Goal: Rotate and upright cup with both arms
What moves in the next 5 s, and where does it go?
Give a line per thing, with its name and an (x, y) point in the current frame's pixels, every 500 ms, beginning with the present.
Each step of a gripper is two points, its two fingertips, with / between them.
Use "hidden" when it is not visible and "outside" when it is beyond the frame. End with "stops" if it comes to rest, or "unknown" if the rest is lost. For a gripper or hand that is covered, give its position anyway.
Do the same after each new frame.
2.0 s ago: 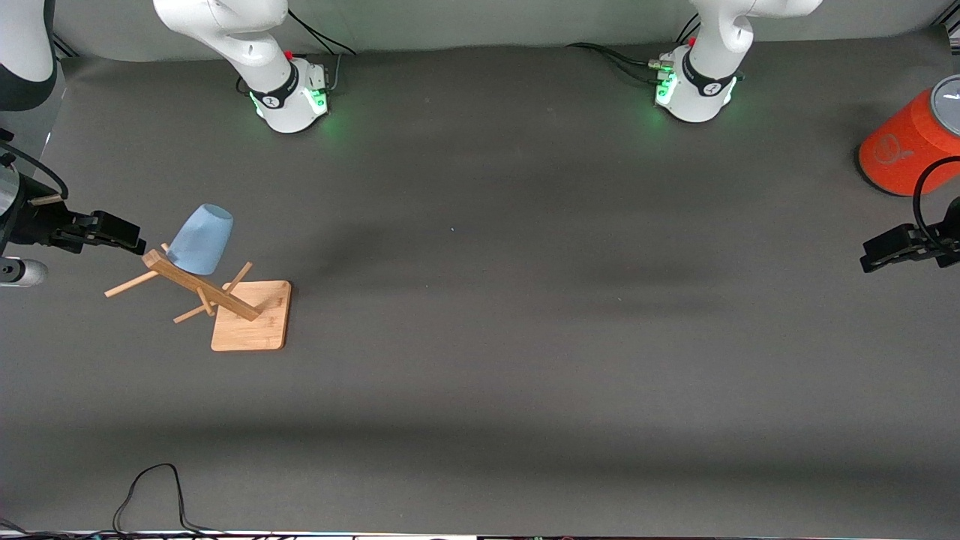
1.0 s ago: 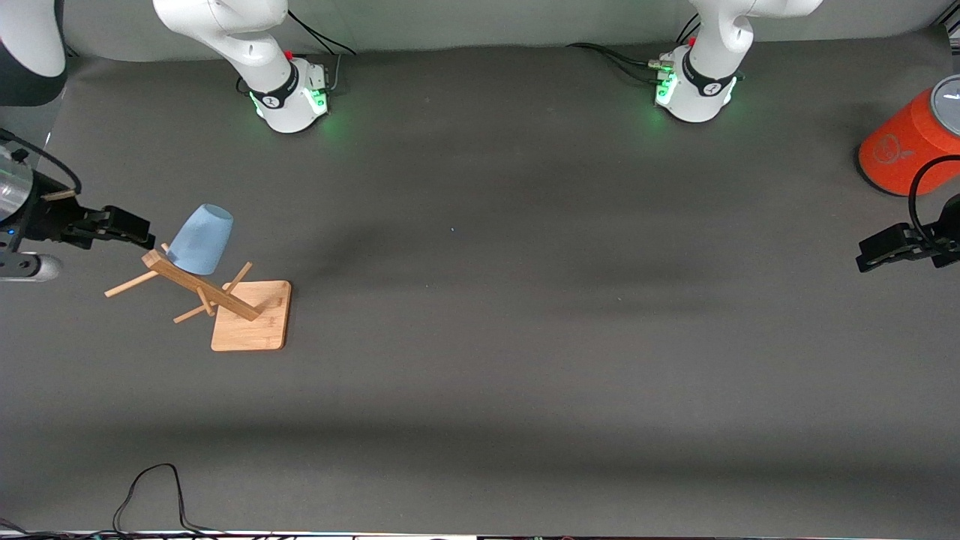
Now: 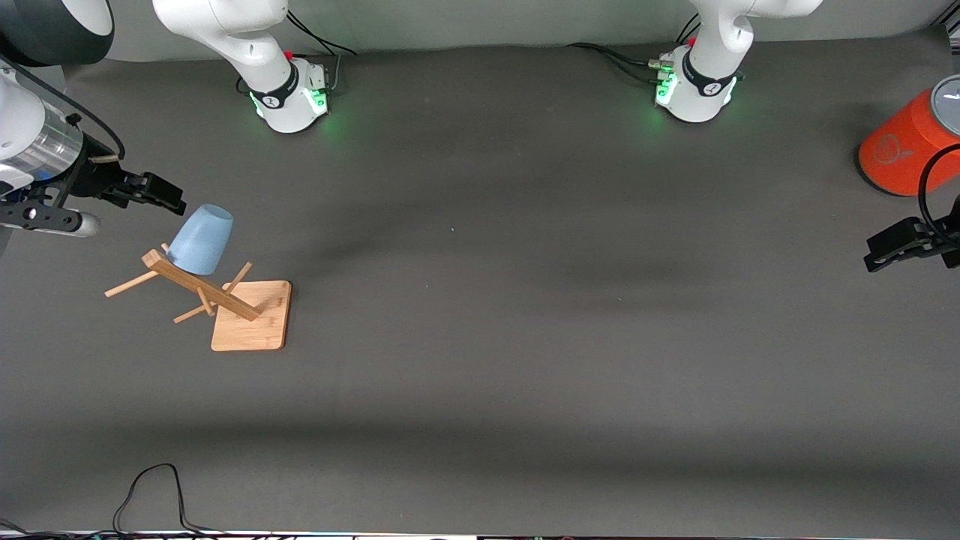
light blue cup: (201, 239) (201, 239) (201, 239) (201, 239) (202, 240) (201, 235) (215, 213) (278, 185) (375, 172) (470, 208) (507, 238)
robot's left gripper: (871, 266)/(944, 262) (869, 265)/(941, 262) (868, 265)/(941, 262) (868, 265)/(941, 262) (868, 265)/(940, 262) (867, 266)/(940, 262) (867, 266)/(940, 262) (867, 266)/(940, 262) (870, 266)/(942, 262) (870, 266)/(941, 261) (859, 272)/(925, 266)
robot's right gripper: (129, 203)/(181, 210) (140, 196)/(178, 222) (160, 221)/(195, 247) (189, 235)/(221, 261) (195, 236)/(224, 259) (196, 235)/(222, 257) (200, 213)/(229, 233) (255, 180)/(284, 201) (365, 167)/(391, 194) (471, 200)/(487, 231) (502, 226)/(509, 257)

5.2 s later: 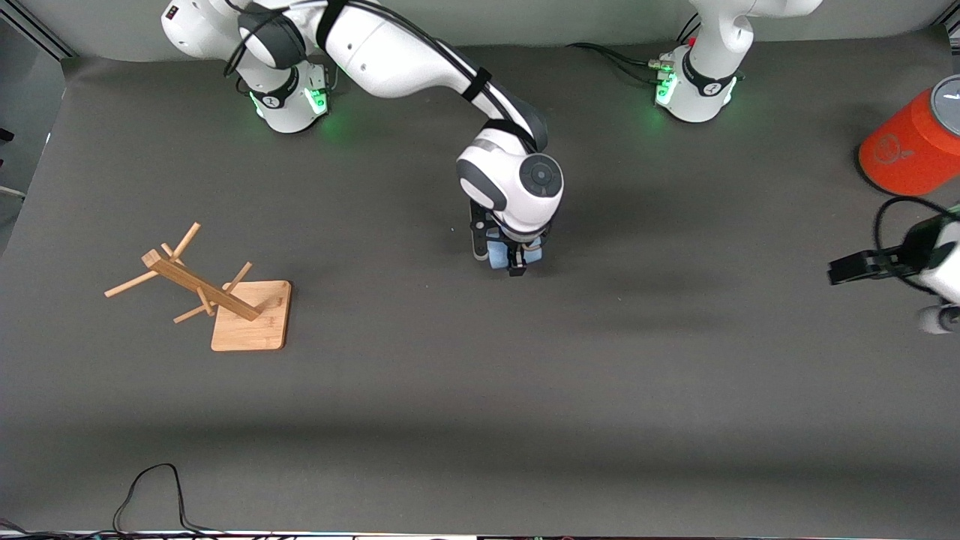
light blue cup: (514, 251) (519, 258) (521, 261) (521, 266) (521, 268) (521, 268) (521, 268) (521, 268) (522, 268) (523, 268) (530, 273)
robot's left gripper: (835, 278)/(899, 271) (747, 284)/(807, 280) (714, 284)/(771, 282) (709, 283)/(764, 282) (673, 280)/(728, 279) (558, 283)/(606, 271) (500, 257)/(539, 244) (488, 259)/(523, 244) (506, 259)/(519, 253) (518, 252)/(523, 250) (536, 266)/(540, 266)
robot's right gripper: (507, 237)/(510, 268) (510, 245)/(511, 275) (509, 243)/(511, 279) (513, 244)/(516, 281) (456, 237)/(469, 280) (275, 226)/(310, 264) (122, 229)/(172, 244) (81, 237)/(136, 236) stops

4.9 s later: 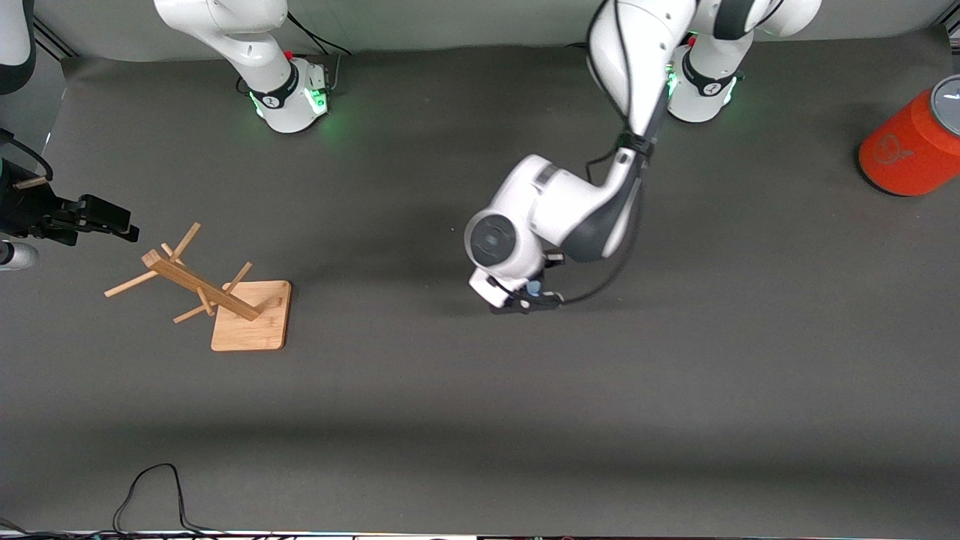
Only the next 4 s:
light blue cup: (530, 274) (529, 266) (513, 266) hidden (511, 266) stops
robot's left gripper: (534, 265)/(538, 264) (547, 268)/(551, 268) (528, 268)/(532, 269) (504, 261)/(537, 261) (520, 264)/(565, 263) (624, 306)/(676, 294) (756, 302)/(815, 293) (822, 269)/(885, 260) (826, 246)/(887, 243)

